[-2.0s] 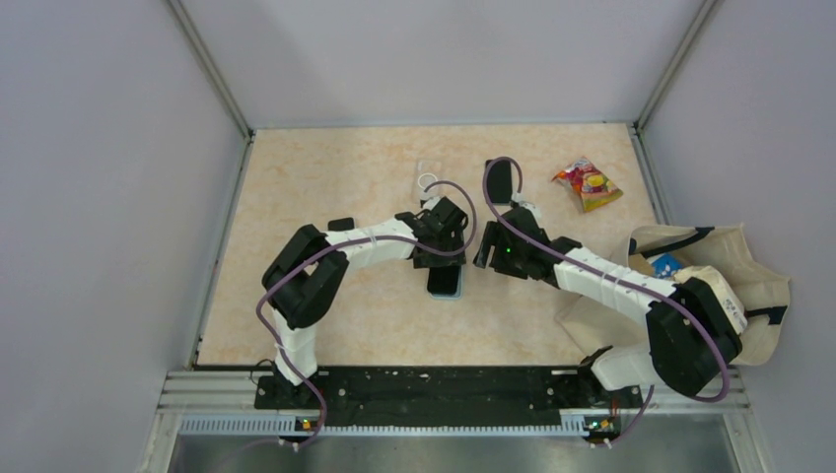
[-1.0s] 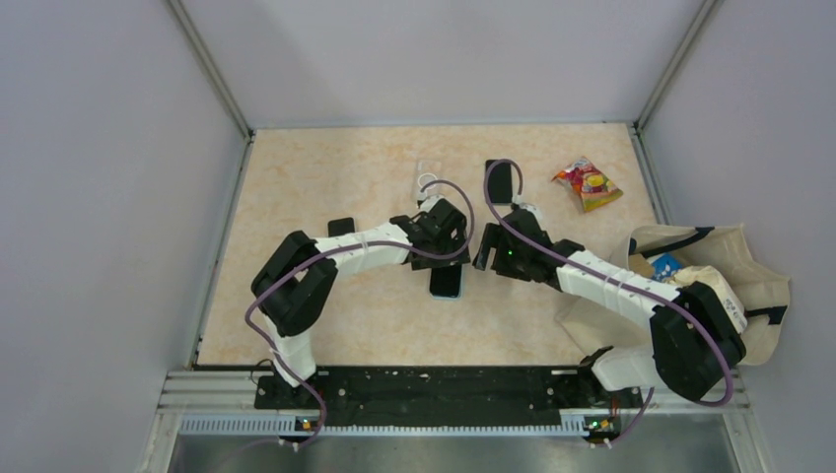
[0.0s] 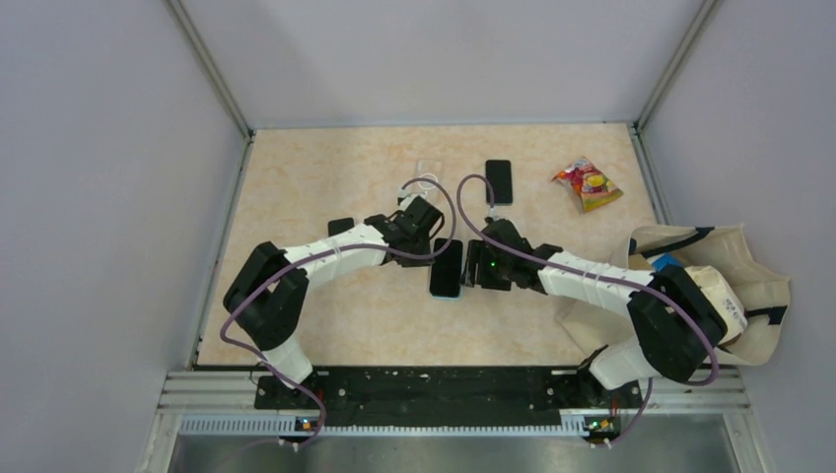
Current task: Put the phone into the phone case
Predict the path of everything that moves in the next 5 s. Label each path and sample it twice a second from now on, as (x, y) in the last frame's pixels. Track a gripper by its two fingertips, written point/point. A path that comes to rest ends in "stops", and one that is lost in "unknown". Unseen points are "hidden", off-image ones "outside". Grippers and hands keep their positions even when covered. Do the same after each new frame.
black phone in light blue case: (447, 268) (447, 268) (454, 268) (456, 268) (456, 268) (456, 268) (456, 268) (453, 269) (447, 273) (454, 279) (460, 288)
robot's left gripper: (420, 262)/(426, 262) (426, 275)/(428, 275) (437, 282)/(438, 282) (429, 280)/(436, 279) (438, 287)/(445, 287) (444, 287)/(444, 287) (444, 289)/(444, 289) (427, 265)/(432, 263) (427, 243)/(432, 242) (464, 261)/(466, 261) (444, 265)/(452, 265)
robot's right gripper: (461, 281)/(482, 283) (455, 276)/(477, 279) (459, 283)/(479, 287) (463, 284)/(481, 287) (465, 281)/(483, 285) (465, 282)/(484, 285) (466, 281)/(485, 284) (458, 285)/(477, 286) (424, 298)/(447, 298) (480, 259)/(506, 263) (494, 289)/(512, 290)

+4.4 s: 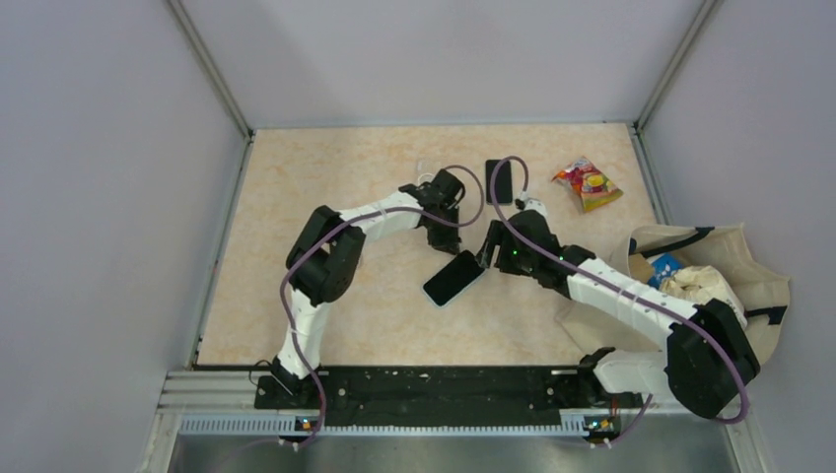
black phone in light blue case: (453, 278) (460, 287) (466, 296) stops
robot's left gripper: (457, 254)/(459, 254) (448, 269)/(456, 269) (423, 293)/(431, 292) (433, 297)/(439, 296) (435, 298)/(441, 298) (434, 298)/(440, 298) (430, 301)/(437, 300) (450, 327)/(454, 327) (449, 315)/(453, 314) (434, 294)/(439, 292) (429, 287)/(434, 286)
robot's right gripper: (478, 256)/(504, 261) (493, 288)/(513, 290) (497, 300)/(506, 300) (497, 298)/(499, 298) (497, 298)/(498, 298) (496, 301)/(497, 301) (487, 292)/(499, 292) (477, 268)/(488, 268) (475, 277)/(484, 277) (479, 296)/(488, 296) (485, 305)/(489, 305)

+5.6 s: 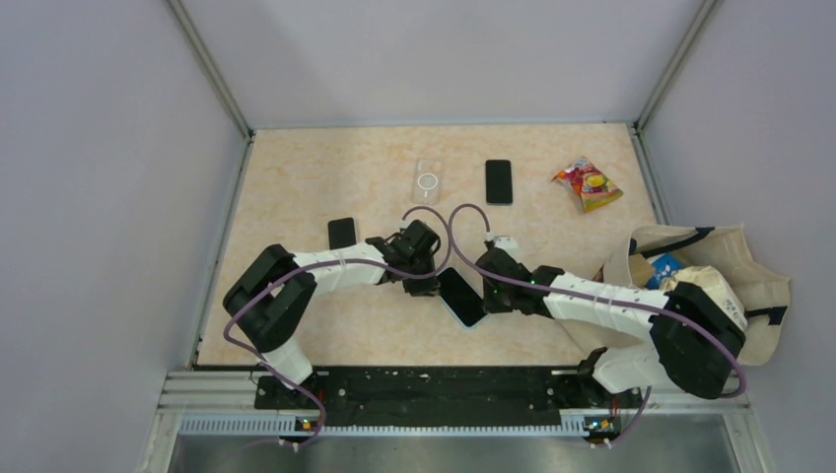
black phone in light blue case: (461, 297) (461, 297) (461, 298) (455, 298) (455, 299) (452, 300) stops
robot's left gripper: (434, 294)/(439, 293) (435, 295)/(440, 294) (441, 306)/(452, 304) (425, 296)/(437, 293) (434, 310)/(445, 308) (430, 314)/(441, 312) (422, 313)/(433, 310) (424, 316)/(435, 314) (425, 318)/(435, 316) stops
robot's right gripper: (484, 305)/(487, 305) (473, 291)/(475, 291) (470, 316)/(489, 315) (453, 332)/(472, 329) (478, 309)/(496, 308) (466, 313)/(482, 311) (454, 324)/(470, 321) (463, 315)/(469, 314) stops

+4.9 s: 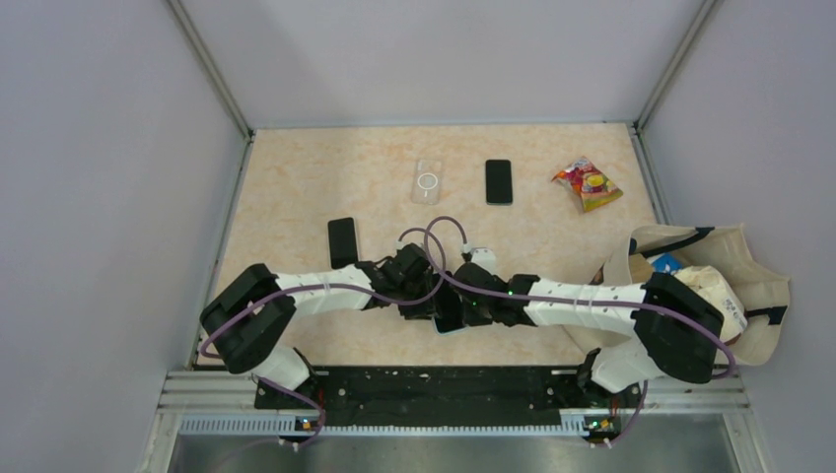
robot's left gripper: (431, 317)/(440, 315) (429, 317)/(440, 315) (430, 316)/(440, 314) (430, 316)/(441, 313) (430, 316)/(441, 313) (430, 315)/(441, 313) (431, 315)/(441, 313) (431, 315)/(441, 313) (427, 311)/(437, 309) (422, 297)/(433, 295) (425, 295)/(435, 293)
robot's right gripper: (465, 319)/(466, 319) (462, 308)/(463, 308) (461, 312)/(465, 312) (463, 316)/(467, 316) (465, 321)/(467, 320) (466, 322)/(467, 322) (466, 321)/(468, 321) (467, 319)/(468, 319) (467, 311)/(473, 310) (456, 297)/(462, 297) (456, 299)/(459, 299)

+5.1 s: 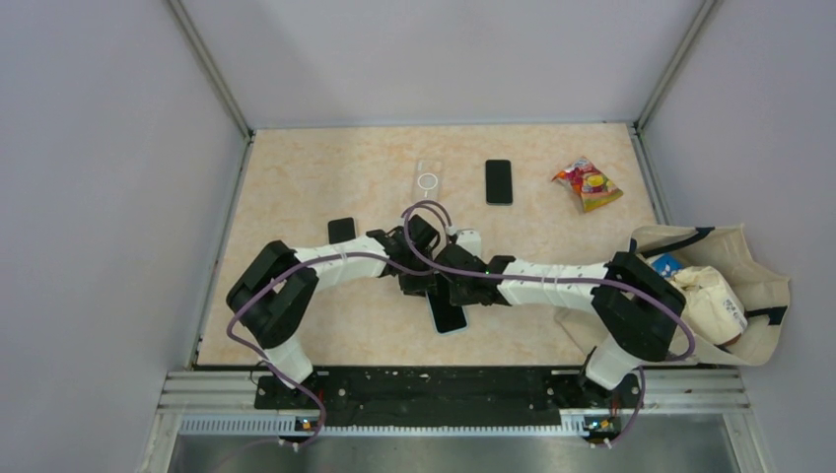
robot's left gripper: (426, 295)/(435, 293) (414, 297)/(444, 291) (426, 305)/(462, 297) (426, 310)/(462, 304) (436, 303)/(445, 302) (429, 307)/(453, 308) (439, 304)/(476, 306) (433, 309)/(470, 310) (435, 313)/(471, 315) stops
robot's right gripper: (456, 299)/(459, 298) (466, 282)/(491, 285) (479, 265)/(509, 270) (482, 268)/(515, 274) (471, 265)/(497, 273) (461, 269)/(483, 278) (482, 259)/(509, 269) (483, 262)/(510, 272) (483, 262)/(510, 272) (470, 271)/(494, 278) (459, 278)/(476, 284)

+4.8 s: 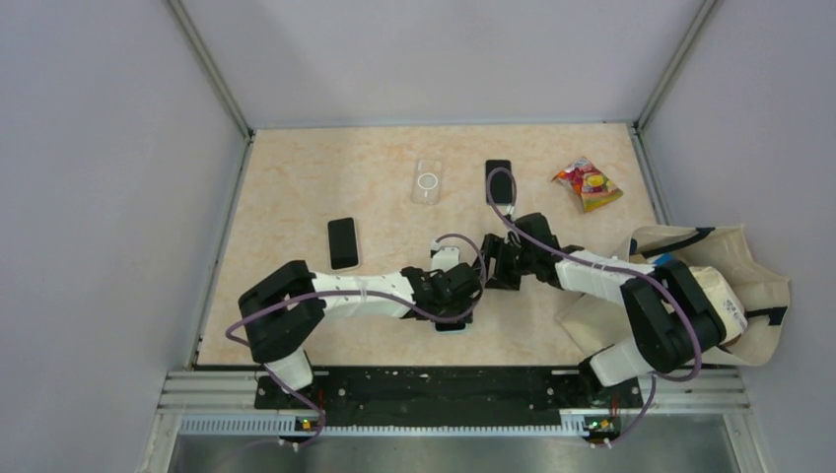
black phone in light blue case: (449, 301) (448, 301) (447, 301) (445, 301) (441, 296) (421, 277) (400, 258) (384, 243) stops
robot's left gripper: (436, 314)/(466, 316) (436, 315)/(465, 315) (435, 315)/(464, 314) (435, 315)/(463, 314) (434, 315)/(462, 313) (415, 300)/(445, 299) (375, 260)/(403, 257) (368, 253)/(396, 252) (366, 249)/(397, 248) (367, 224)/(402, 219) (371, 222)/(407, 217)
robot's right gripper: (465, 278)/(484, 284) (456, 281)/(466, 285) (456, 280)/(459, 281) (447, 277)/(463, 279) (448, 276)/(456, 277) (466, 257)/(493, 263) (481, 246)/(510, 252) (481, 249)/(511, 255) (475, 253)/(506, 259) (482, 203)/(513, 211) (483, 189)/(515, 189)

